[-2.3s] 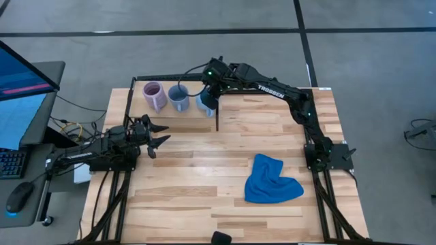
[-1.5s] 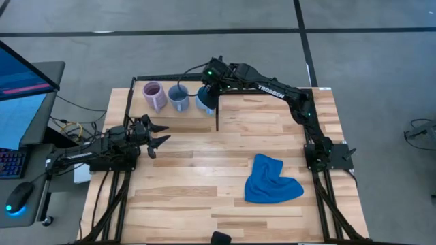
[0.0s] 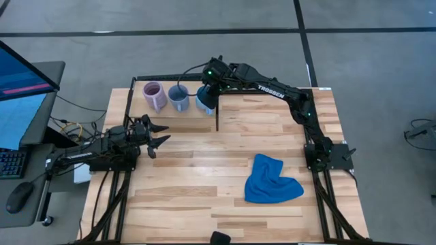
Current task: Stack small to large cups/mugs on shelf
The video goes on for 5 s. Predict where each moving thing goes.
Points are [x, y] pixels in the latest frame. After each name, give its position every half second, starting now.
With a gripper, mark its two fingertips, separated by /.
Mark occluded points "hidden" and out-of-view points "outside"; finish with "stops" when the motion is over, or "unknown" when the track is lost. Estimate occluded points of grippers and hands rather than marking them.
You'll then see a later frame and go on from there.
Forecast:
robot's right gripper: [208, 92]/[210, 89] [206, 94]/[210, 87] [205, 94]/[210, 86] [203, 94]/[207, 85] [200, 95]/[203, 86] [202, 87]/[206, 78] [200, 84]/[205, 74] [213, 94]/[217, 84] [226, 96]/[229, 85] [238, 98]/[241, 86] [251, 114]/[254, 103]

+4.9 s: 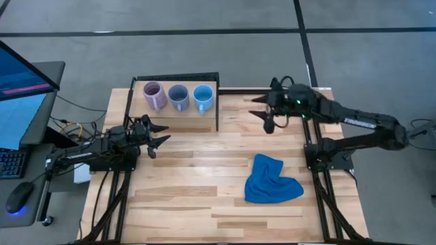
robot's right gripper: [249, 111]/[252, 100] [259, 123]/[262, 113] [263, 126]/[266, 118] [262, 128]/[265, 120] [263, 126]/[264, 122] [267, 122]/[268, 121] [271, 122]/[271, 122] stops

